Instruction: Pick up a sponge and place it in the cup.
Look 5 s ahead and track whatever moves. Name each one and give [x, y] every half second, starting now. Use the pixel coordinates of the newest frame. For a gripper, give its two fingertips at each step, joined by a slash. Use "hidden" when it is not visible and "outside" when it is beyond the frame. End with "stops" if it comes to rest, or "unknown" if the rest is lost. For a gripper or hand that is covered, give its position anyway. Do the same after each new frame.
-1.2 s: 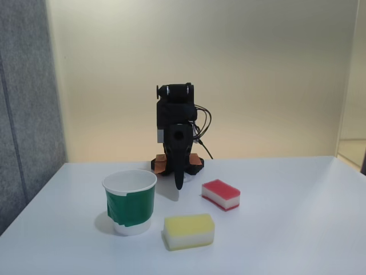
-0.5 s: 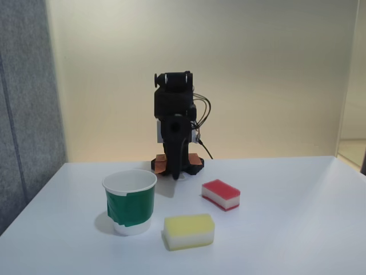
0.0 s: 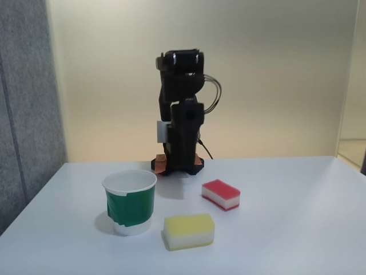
red and white sponge: [221, 195] [221, 195] [221, 195] [221, 195] [221, 195] [221, 195] [223, 194] [226, 193] [224, 187] [207, 159] [166, 136]
black robot gripper: [187, 168]/[188, 171] [220, 171]/[221, 173] [242, 167]/[246, 169] [238, 172]/[248, 172] [228, 180]/[246, 177] [217, 188]/[243, 182] [219, 190]/[239, 186] [221, 193]/[235, 189] [221, 189]/[230, 187] [211, 161]/[218, 163] [169, 140]/[172, 144]

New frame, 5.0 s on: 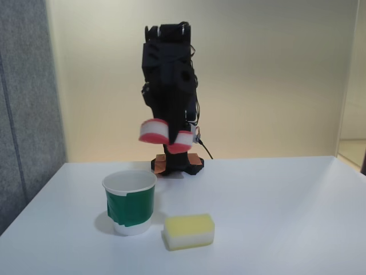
red and white sponge: [166, 136] [138, 143] [130, 166] [129, 184] [129, 194] stops
black robot gripper: [169, 140]/[172, 144] [140, 148]/[139, 152] [140, 141]/[134, 159] [151, 130]/[147, 143] [170, 111]/[169, 115] [187, 102]/[189, 102] [190, 124]/[192, 124] [185, 145]/[186, 146] [180, 166]/[181, 168] [175, 187]/[175, 191] [176, 187]/[176, 190]

